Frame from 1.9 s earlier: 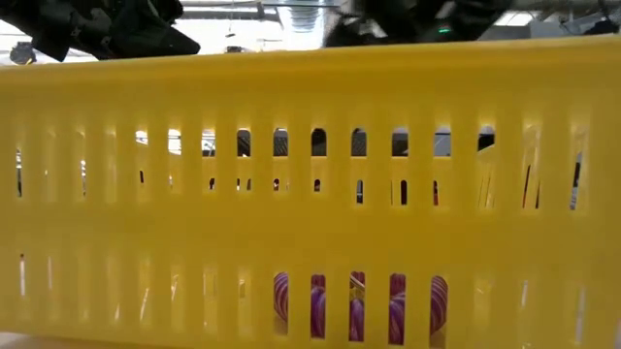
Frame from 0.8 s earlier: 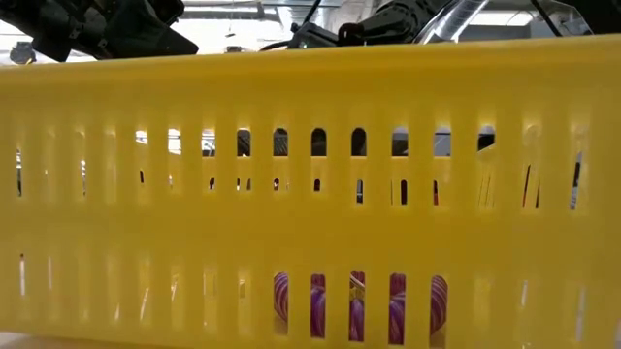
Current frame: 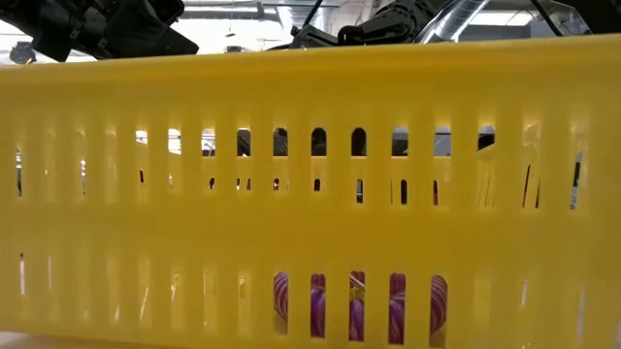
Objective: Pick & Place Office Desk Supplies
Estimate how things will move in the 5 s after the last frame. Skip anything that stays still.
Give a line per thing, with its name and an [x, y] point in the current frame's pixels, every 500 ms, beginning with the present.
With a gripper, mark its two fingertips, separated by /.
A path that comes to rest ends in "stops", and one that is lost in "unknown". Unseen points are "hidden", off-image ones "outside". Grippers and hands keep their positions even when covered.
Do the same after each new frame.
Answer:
right gripper: [325, 204]/[364, 204] [328, 215]/[361, 215] [335, 225]/[351, 225] [340, 227]/[346, 227] [340, 211]/[346, 211] [336, 150]/[343, 150] [329, 105]/[335, 105] [315, 70]/[322, 71] [301, 42]/[305, 46] outside outside

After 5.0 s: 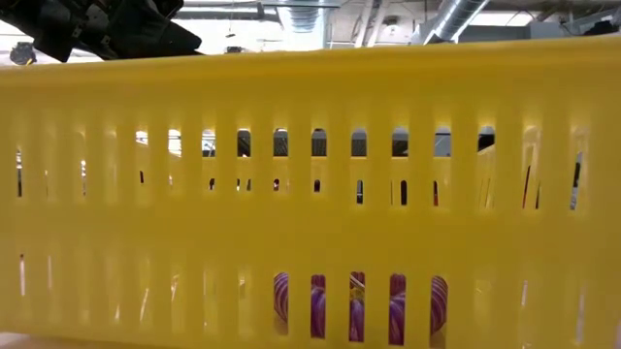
left gripper: [201, 40]/[205, 55] [202, 37]/[213, 55] [203, 35]/[217, 54] [203, 35]/[217, 54] [203, 35]/[217, 54] [203, 35]/[217, 54] [203, 35]/[217, 54] [203, 35]/[217, 54] [203, 36]/[216, 54] [202, 38]/[212, 55] [201, 39]/[207, 55]
right gripper: outside outside [458, 43]/[466, 49] [493, 80]/[500, 84] [514, 120]/[521, 123] [514, 158]/[521, 160] [513, 174]/[520, 176] [508, 199]/[517, 199] [503, 210]/[516, 210] [499, 203]/[519, 203] [496, 195]/[523, 195]

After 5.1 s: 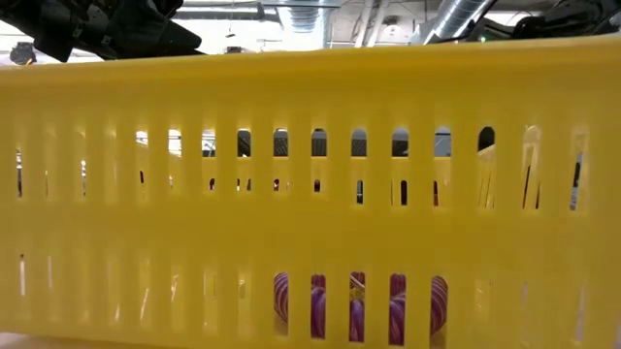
left gripper: [201, 40]/[207, 55] [201, 40]/[207, 55] [201, 38]/[210, 55] [207, 22]/[223, 44] [210, 2]/[227, 26] [202, 0]/[225, 17] [194, 0]/[219, 9] stops
right gripper: [495, 194]/[524, 194] [498, 156]/[527, 156] [498, 106]/[529, 109] [526, 48]/[553, 58] [571, 29]/[594, 39] outside outside outside outside outside outside

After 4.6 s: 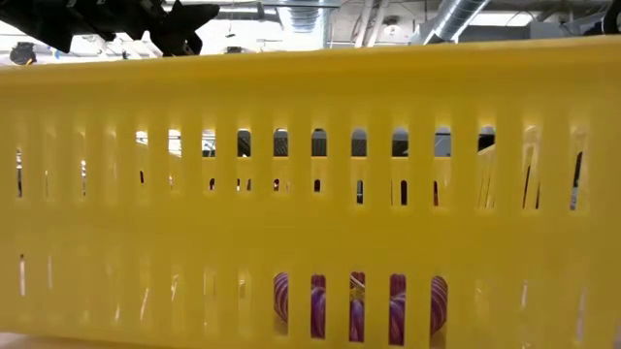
left gripper: [194, 0]/[219, 9] [194, 0]/[219, 9] [194, 0]/[219, 9] [193, 0]/[219, 11] [193, 0]/[218, 13] [192, 0]/[218, 14] [192, 0]/[218, 15] [192, 0]/[218, 16] [192, 0]/[217, 18] [195, 1]/[215, 26] [196, 1]/[215, 27]
right gripper: outside outside outside [548, 68]/[577, 78] [537, 78]/[567, 86] [518, 95]/[550, 101] [500, 111]/[534, 116] [488, 140]/[522, 141] [474, 176]/[507, 176] [467, 207]/[497, 207] [470, 218]/[490, 218]

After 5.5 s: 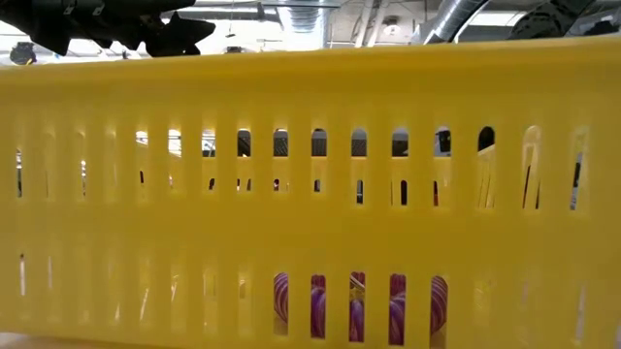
left gripper: [196, 0]/[215, 26] [196, 0]/[215, 26] [196, 0]/[215, 26] [198, 1]/[216, 28] [200, 3]/[218, 29] [201, 14]/[218, 39] [195, 64]/[218, 82] [189, 115]/[218, 125] [185, 160]/[219, 165] [187, 187]/[221, 192] [191, 219]/[217, 222]
right gripper: [475, 223]/[483, 223] [475, 223]/[483, 223] [475, 189]/[490, 189] [465, 149]/[483, 151] [455, 109]/[476, 113] [444, 77]/[468, 82] [433, 72]/[457, 79] [421, 67]/[446, 75] [412, 63]/[437, 73] stops

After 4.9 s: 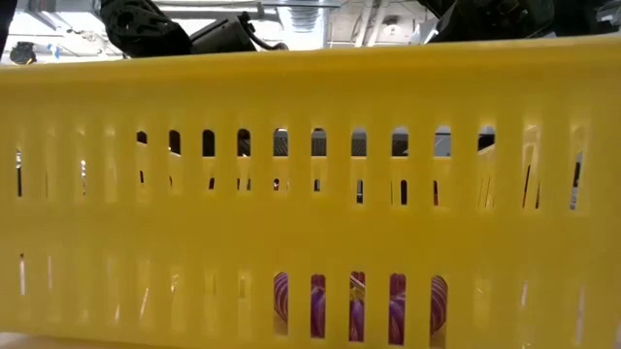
left gripper: [189, 218]/[218, 221] [196, 223]/[212, 225] [200, 223]/[209, 225] [212, 190]/[218, 192] [220, 133]/[225, 135] [215, 78]/[221, 79] [211, 22]/[217, 22] outside outside outside outside
right gripper: [412, 63]/[437, 73] [412, 63]/[437, 73] [412, 63]/[437, 73] [412, 63]/[437, 73] [401, 60]/[428, 62] [372, 52]/[405, 36] [343, 44]/[383, 10] [316, 31]/[353, 0] [290, 14]/[319, 0] [270, 0]/[291, 0] outside

